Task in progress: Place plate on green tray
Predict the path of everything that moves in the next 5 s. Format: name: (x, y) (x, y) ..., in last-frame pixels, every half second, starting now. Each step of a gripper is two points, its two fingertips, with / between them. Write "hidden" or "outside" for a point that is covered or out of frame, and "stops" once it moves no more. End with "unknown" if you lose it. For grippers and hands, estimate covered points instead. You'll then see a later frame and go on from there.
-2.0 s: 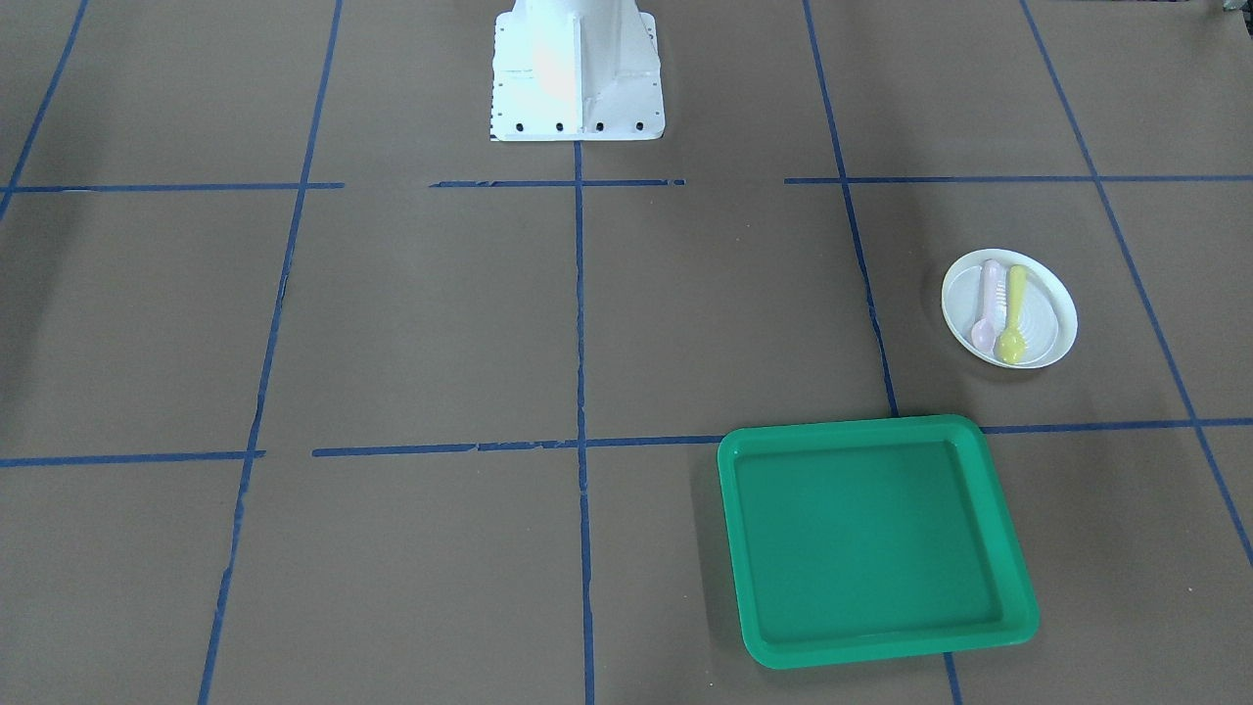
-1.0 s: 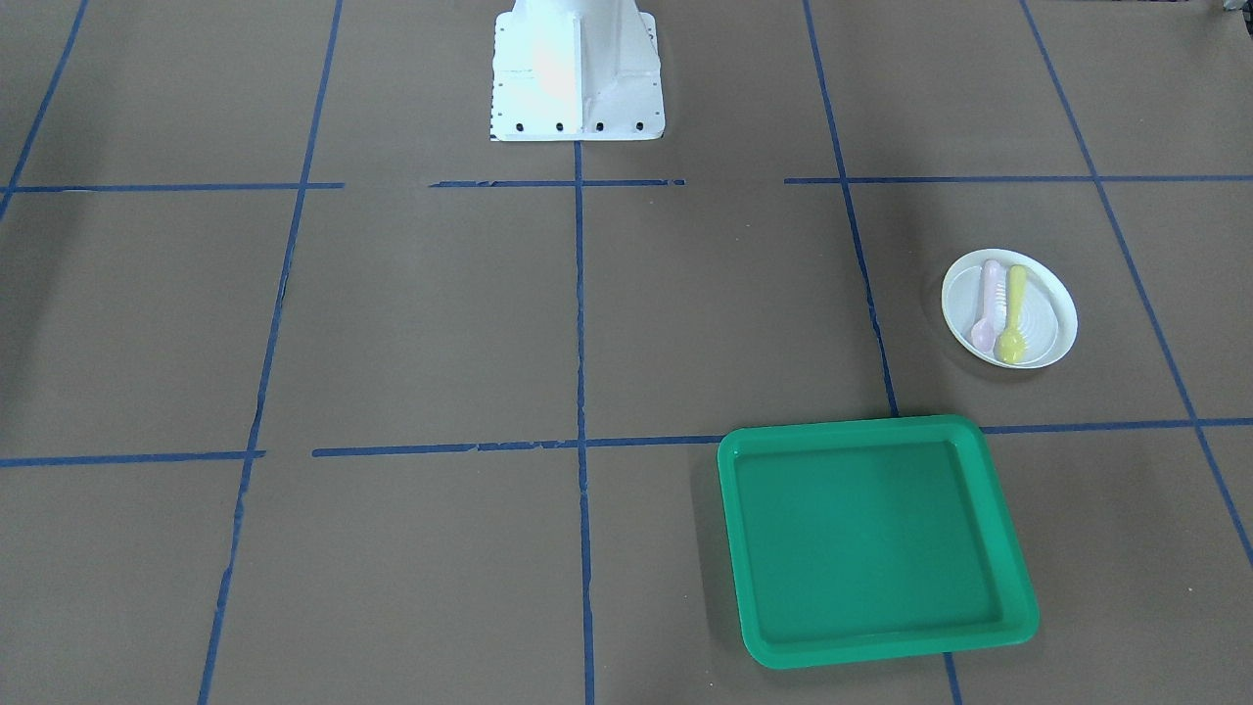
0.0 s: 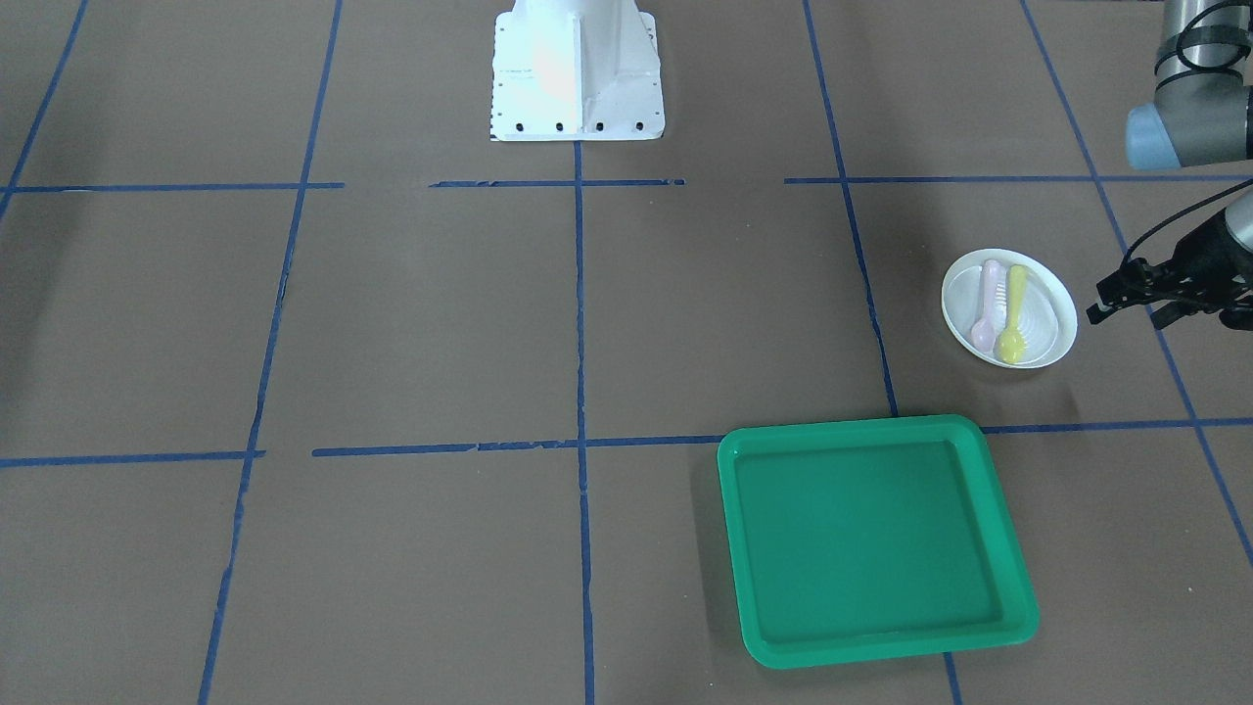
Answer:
white plate: (1008, 307) (1008, 307) (1008, 307) (1009, 308) (1009, 308) (1010, 309) (1007, 308) (1008, 302) (1017, 288) (1026, 281) (1042, 315)
yellow plastic spoon: (1012, 317) (1012, 317) (1012, 317) (1012, 317) (1013, 317) (1014, 317) (1012, 316) (1014, 309) (1022, 294) (1032, 287) (1047, 321)
pink plastic spoon: (987, 307) (987, 307) (987, 307) (987, 308) (988, 308) (988, 309) (987, 309) (988, 305) (996, 294) (1004, 289) (1018, 325)
black robot gripper: (1089, 309)/(1094, 323) (1071, 313)/(1075, 327) (1054, 317)/(1056, 331) (1043, 320)/(1046, 333) (1043, 323)/(1046, 334) (1043, 326)/(1046, 335) (1047, 320)/(1050, 328) (1057, 306)/(1060, 315) (1070, 290)/(1072, 299) (1083, 280)/(1085, 290) (1096, 307)/(1100, 317)

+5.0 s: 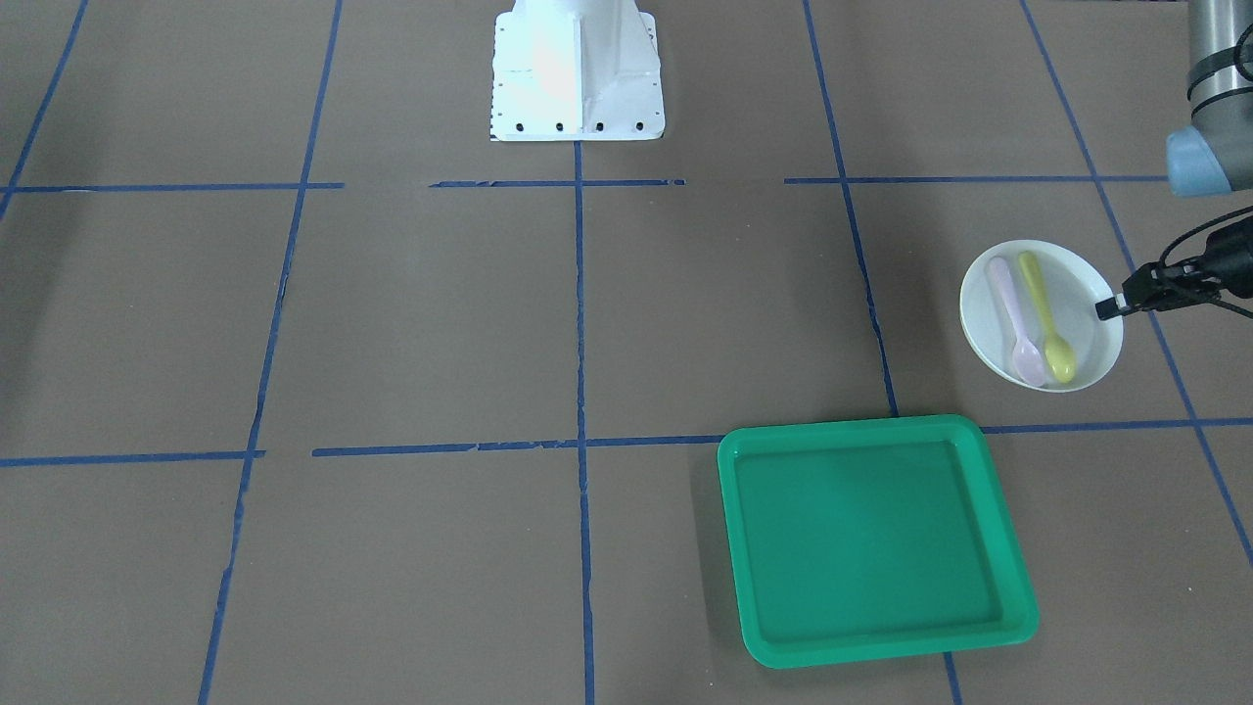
white plate: (1042, 315) (1004, 419) (944, 482) (890, 537) (869, 537) stops
yellow plastic spoon: (1047, 321) (1011, 423) (948, 483) (892, 535) (873, 535) stops
pink plastic spoon: (1018, 325) (985, 436) (930, 502) (880, 558) (859, 556) stops
black robot gripper: (1096, 307)/(1100, 317) (1056, 386)/(1062, 397) (985, 436)/(992, 447) (922, 480)/(930, 490) (906, 482)/(914, 492) (942, 451)/(952, 462) (978, 420)/(990, 433) outside outside outside outside

